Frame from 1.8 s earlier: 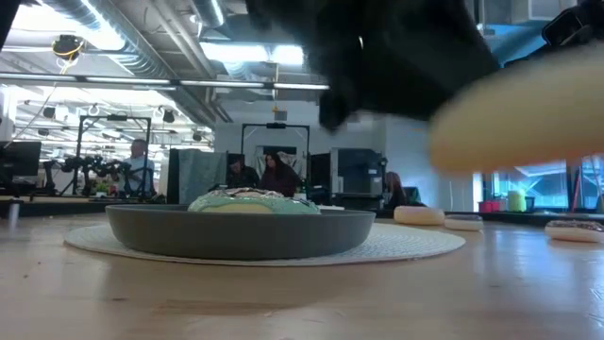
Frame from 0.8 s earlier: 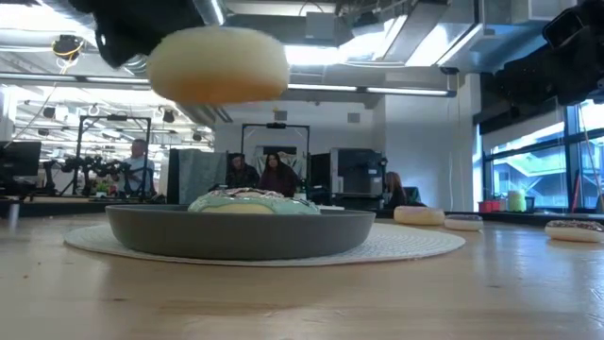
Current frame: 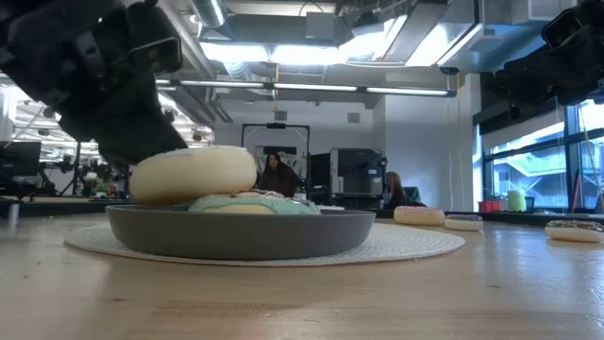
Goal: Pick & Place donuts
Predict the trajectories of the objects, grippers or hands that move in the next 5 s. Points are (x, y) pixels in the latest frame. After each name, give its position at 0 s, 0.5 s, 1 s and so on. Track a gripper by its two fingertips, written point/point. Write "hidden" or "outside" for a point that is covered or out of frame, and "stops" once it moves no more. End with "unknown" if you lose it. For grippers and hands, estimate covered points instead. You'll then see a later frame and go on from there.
robot's left gripper: (202, 174)/(202, 174) (199, 190)/(200, 187) (203, 188)/(205, 180) (191, 198)/(189, 188) (189, 199)/(189, 191) (206, 124)/(208, 109) (226, 102)/(229, 87) (223, 78)/(218, 64) (224, 84)/(222, 69) stops
robot's right gripper: (504, 68)/(486, 83) (504, 68)/(486, 83) (504, 68)/(486, 83) (504, 68)/(486, 83) (504, 68)/(486, 83) (504, 68)/(486, 83) (483, 80)/(474, 93) (451, 99)/(454, 110) (429, 146)/(439, 150) (418, 190)/(430, 193) (420, 220)/(432, 222)

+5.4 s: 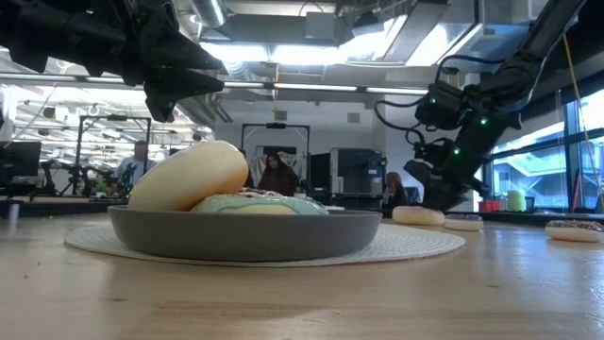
large pink-glazed donut: (418, 215) (392, 186) (365, 157) (338, 142) (309, 183) (318, 186) (329, 179) (321, 184) stops
small purple sprinkled donut: (463, 222) (463, 222) (463, 222) (463, 222) (463, 222) (463, 222) (463, 222) (463, 222) (463, 222) (463, 222) (447, 211)
robot's right gripper: (419, 218)/(422, 218) (376, 167)/(377, 168) (365, 122)/(364, 124) (340, 145)/(339, 149) (318, 188)/(318, 191) (327, 198)/(326, 202) (335, 182)/(332, 199) (387, 187)/(390, 193) (451, 199)/(462, 196) (461, 222)/(471, 220) (460, 224)/(463, 223)

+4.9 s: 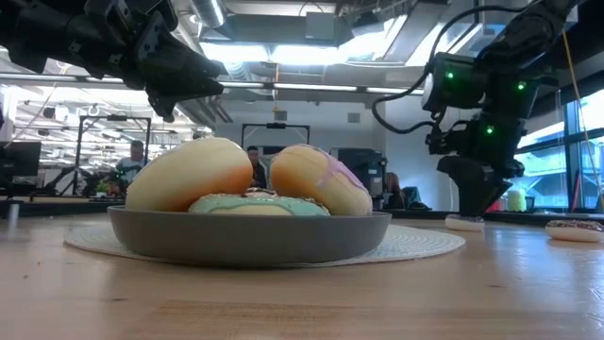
small purple sprinkled donut: (464, 223) (377, 165) (308, 156) hidden hidden hidden hidden hidden hidden hidden hidden
robot's right gripper: (462, 225)/(467, 224) (374, 164)/(374, 164) (310, 152)/(310, 153) (289, 204)/(290, 204) (305, 210)/(306, 210) (304, 212)/(310, 212) (305, 211)/(313, 210) (305, 202)/(313, 201) (398, 167)/(403, 168) (546, 176)/(554, 177) (576, 225)/(589, 222)

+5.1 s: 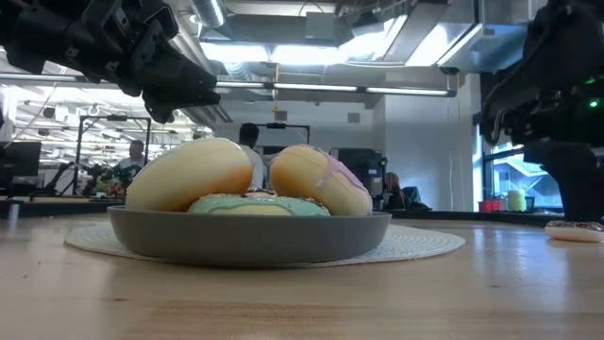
small chocolate sprinkled donut: (575, 231) (510, 184) (415, 129) (334, 124) hidden hidden hidden hidden hidden hidden hidden
robot's left gripper: (220, 98)/(217, 85) (220, 98)/(217, 85) (220, 98)/(217, 85) (220, 99)/(217, 85) (220, 100)/(217, 87) (218, 103)/(215, 91) (218, 103)/(215, 90) (218, 103)/(215, 91) (218, 103)/(215, 91) (220, 107)/(218, 96) (248, 139)/(249, 135)
robot's right gripper: (575, 231)/(589, 227) (573, 230)/(575, 229) (396, 113)/(397, 113) (323, 140)/(323, 140) (285, 191)/(285, 191) (290, 201)/(290, 201) (294, 208)/(295, 208) (292, 208)/(298, 207) (292, 205)/(298, 204) (289, 201)/(295, 201) (285, 198)/(291, 198)

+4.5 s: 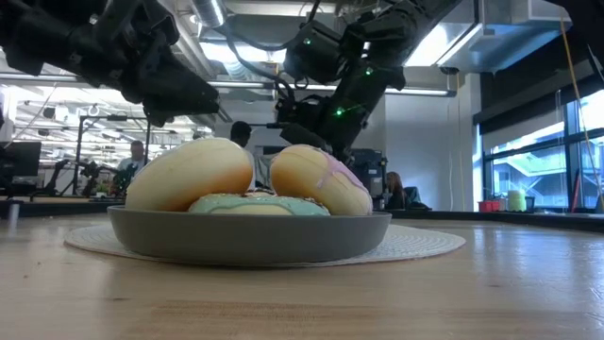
robot's left gripper: (220, 107)/(218, 96) (248, 139)/(249, 135) (273, 160)/(277, 158) (277, 180)/(283, 179) (270, 190)/(276, 190) (267, 191)/(274, 191) (267, 193)/(273, 192) (261, 199)/(268, 199) (267, 192)/(274, 191) stops
robot's right gripper: (289, 201)/(295, 201) (285, 198)/(291, 198) (285, 198)/(292, 198) (291, 202)/(298, 202) (290, 201)/(296, 201) (287, 199)/(294, 199) (287, 199)/(294, 199) (287, 200)/(293, 201) (293, 204)/(299, 204) (297, 207)/(304, 207) (288, 188)/(300, 189)

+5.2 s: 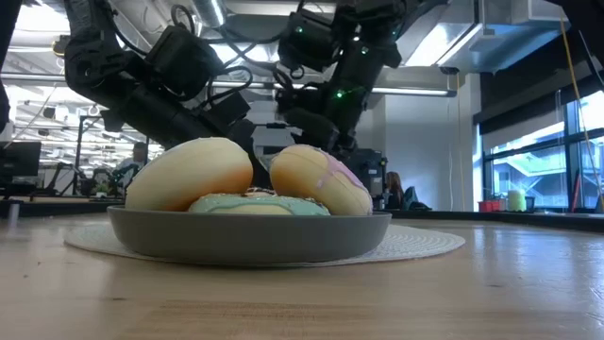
small glazed donut: hidden hidden hidden hidden hidden hidden hidden hidden hidden (442, 142) (328, 125)
robot's left gripper: (269, 189)/(276, 188) (274, 158)/(278, 153) (256, 89)/(255, 76) (256, 87)/(254, 73) (255, 88)/(254, 75) (255, 91)/(253, 78) (255, 93)/(254, 81) (253, 99)/(252, 87) (253, 99)/(252, 87) (253, 99)/(252, 87) (253, 102)/(255, 91)
robot's right gripper: (296, 191)/(308, 191) (395, 173)/(397, 165) (518, 126)/(499, 143) outside outside outside outside outside outside (415, 131)/(414, 131) (310, 143)/(310, 143)

